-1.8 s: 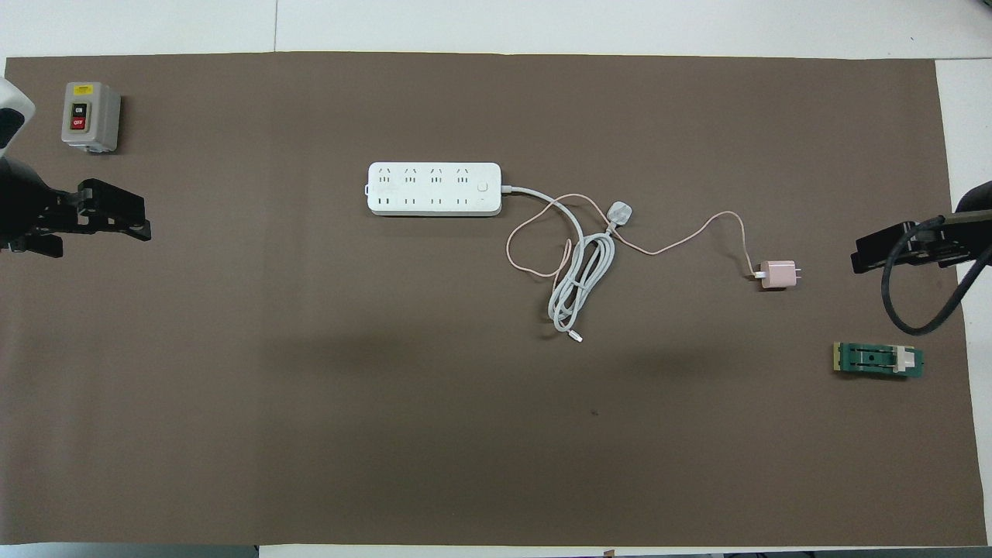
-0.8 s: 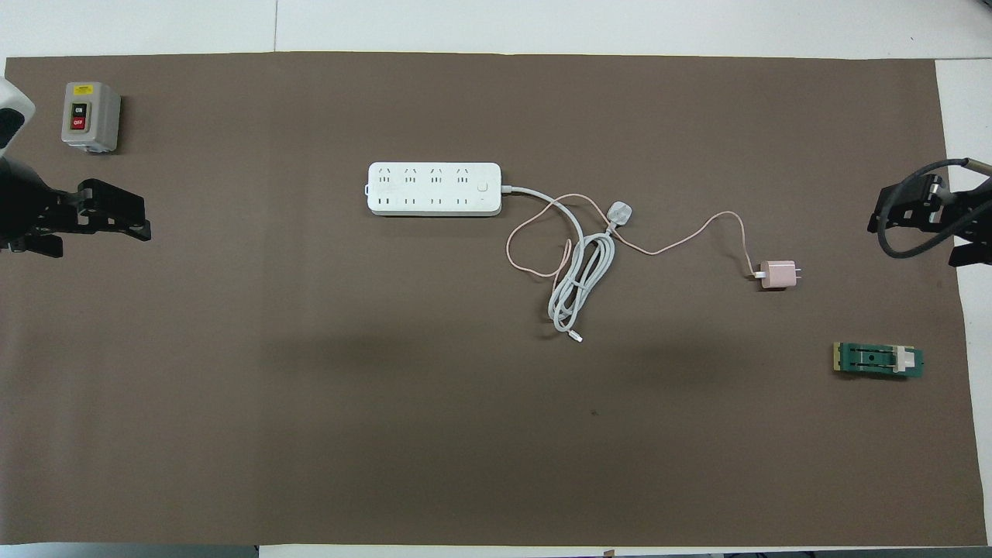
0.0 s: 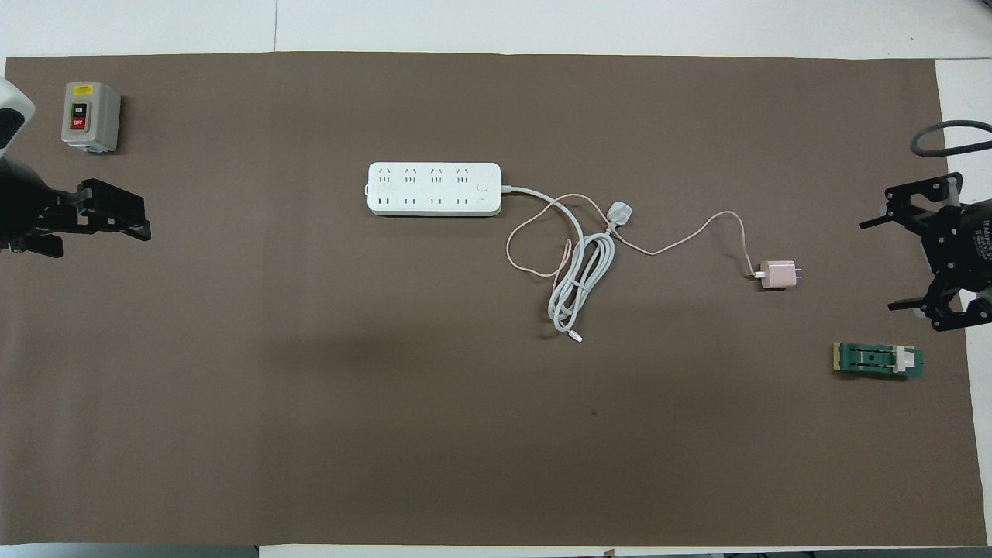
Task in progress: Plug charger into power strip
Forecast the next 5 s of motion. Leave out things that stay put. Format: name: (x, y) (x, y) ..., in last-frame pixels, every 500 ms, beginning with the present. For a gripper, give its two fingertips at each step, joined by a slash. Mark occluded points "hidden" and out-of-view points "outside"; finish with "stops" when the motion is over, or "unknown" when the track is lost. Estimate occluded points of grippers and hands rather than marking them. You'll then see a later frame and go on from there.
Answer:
robot's left gripper: (142, 231)/(59, 248) (142, 231)/(59, 248) (142, 231)/(59, 248) (142, 231)/(59, 248) (142, 231)/(59, 248) (140, 232)/(57, 248) (165, 218)/(101, 244) (220, 212)/(182, 249) (231, 213)/(207, 247) (240, 199)/(236, 231) (261, 221)/(264, 246)
robot's right gripper: (895, 301)/(868, 227) (892, 302)/(877, 231) (860, 294)/(843, 233) (834, 288)/(820, 232) (831, 287)/(818, 231) (826, 284)/(814, 228) (805, 301)/(794, 248) (796, 308)/(786, 256) (794, 311)/(784, 259) (792, 310)/(781, 263) (787, 292)/(782, 265)

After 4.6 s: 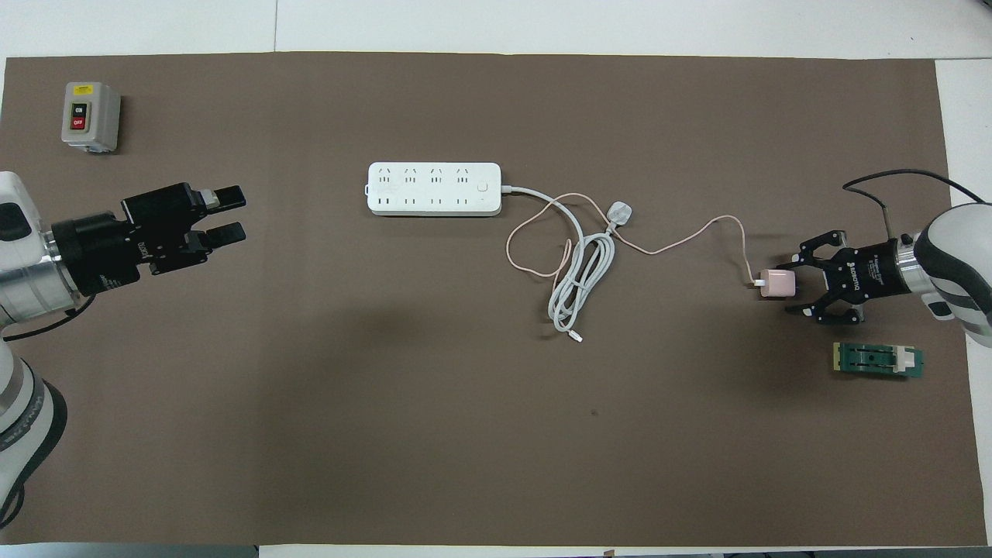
pink charger: (778, 284) (773, 253) (750, 221) (646, 208) (546, 205) (489, 217) (466, 225) (453, 232) stops
robot's left gripper: (240, 194)/(240, 227) (267, 233)/(270, 254) (303, 284)/(306, 289) (324, 304)/(329, 304) (344, 309)/(347, 307) (351, 256)/(362, 274) (382, 224)/(395, 248) (408, 220)/(419, 242) (411, 218)/(421, 230) (419, 221)/(427, 234) (443, 221)/(449, 236)
robot's right gripper: (789, 307)/(780, 267) (790, 283)/(785, 256) (761, 233)/(751, 204) (656, 223)/(647, 191) (559, 221)/(555, 187) (500, 235)/(498, 203) (478, 243)/(476, 211) (465, 250)/(463, 219) stops

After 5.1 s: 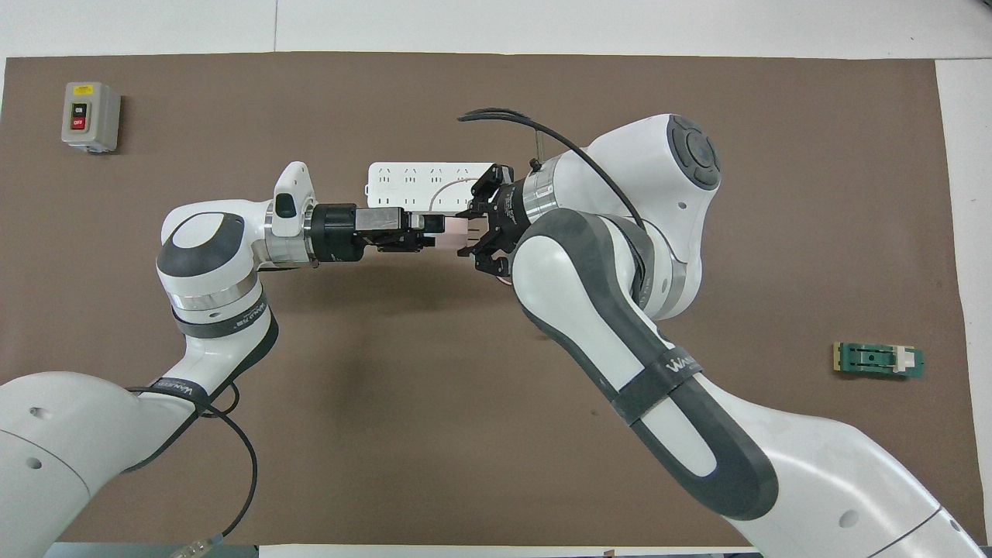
pink charger: (453, 231) (451, 229) (450, 226) (451, 220) (422, 223) (385, 222) (358, 211) (360, 195) (368, 175) (370, 173) (375, 180)
robot's left gripper: (443, 221)/(449, 235) (450, 221)/(452, 228) (449, 222)/(449, 222) (450, 217)/(450, 217) (421, 219)/(421, 219) (382, 218)/(382, 218) (352, 214)/(351, 213) (358, 198)/(358, 197) (366, 171)/(366, 170) (365, 170)/(365, 169) (377, 174)/(377, 173)
robot's right gripper: (464, 249)/(463, 218) (464, 247)/(463, 216) (463, 243)/(462, 211) (464, 260)/(461, 208) (474, 260)/(472, 197) (551, 246)/(543, 184) (645, 251)/(624, 191) (749, 255)/(707, 204) (839, 248)/(776, 216) (880, 246)/(807, 238) (899, 239)/(825, 245)

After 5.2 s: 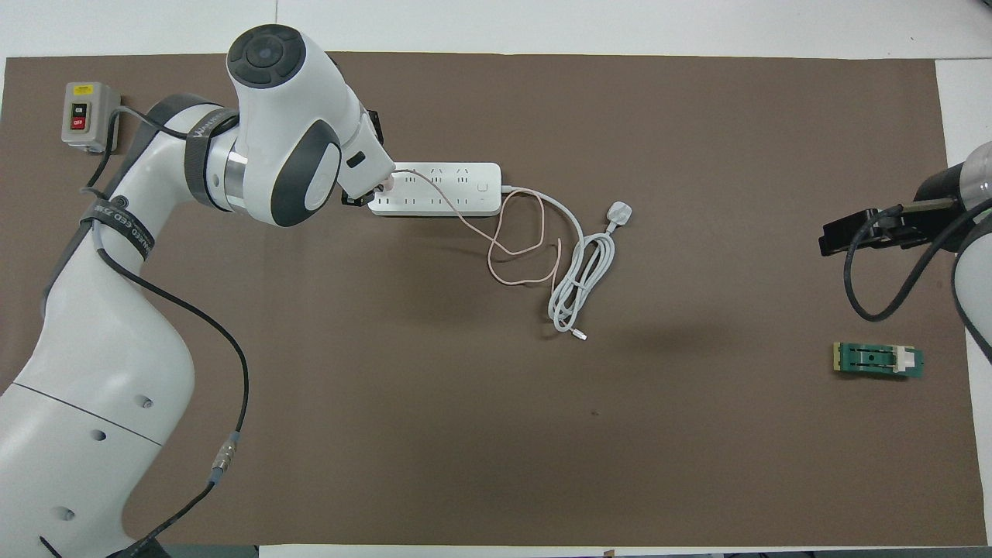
robot's left gripper: (378, 177)/(378, 177) (378, 181)/(378, 180) (376, 188)/(376, 187) stops
robot's right gripper: (901, 239)/(826, 245) (920, 244)/(843, 250) (933, 242)/(854, 249) (933, 241)/(853, 248) (934, 230)/(854, 237) stops

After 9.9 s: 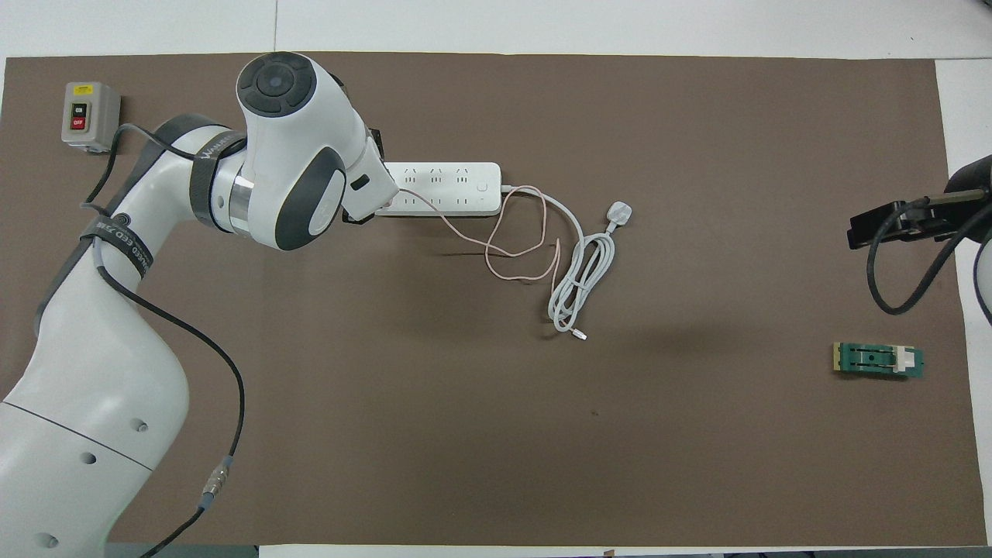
robot's left gripper: (377, 194)/(378, 193) (380, 194)/(380, 193) (379, 196)/(379, 195) (380, 196)/(380, 196) (381, 196)/(381, 195) (380, 196)/(380, 195) (380, 195)/(380, 194) (378, 196)/(378, 195) (378, 197)/(378, 196) (378, 199)/(378, 197) (381, 226)/(381, 173)

